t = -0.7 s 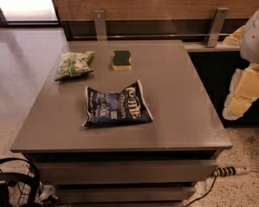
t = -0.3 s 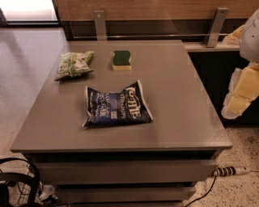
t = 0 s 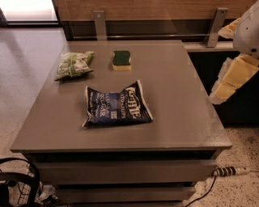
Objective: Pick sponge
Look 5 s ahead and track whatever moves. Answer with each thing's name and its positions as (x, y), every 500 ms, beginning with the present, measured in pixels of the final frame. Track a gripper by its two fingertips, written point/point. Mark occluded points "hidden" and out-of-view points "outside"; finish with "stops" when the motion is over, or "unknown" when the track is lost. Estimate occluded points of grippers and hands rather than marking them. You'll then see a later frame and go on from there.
robot gripper: (214, 100)/(219, 33) (187, 87)/(201, 31) (166, 79)/(186, 31) (149, 73)/(172, 32) (138, 71)/(163, 35) (132, 72)/(158, 41) (126, 75)/(152, 49) (120, 76)/(146, 52) (115, 74)/(140, 50) (114, 73)/(136, 53) (115, 68)/(127, 58)

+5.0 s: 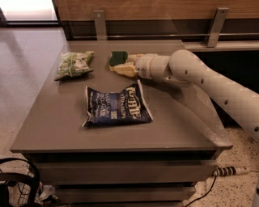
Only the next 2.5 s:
green and yellow sponge: (119, 61) (116, 60) (114, 60) (113, 59) (116, 50) (119, 42)
robot gripper: (115, 68)/(127, 58) (115, 68)/(125, 59) (115, 67)/(122, 59) (115, 65)/(122, 58) (118, 56)/(124, 49) (121, 49)/(127, 41)

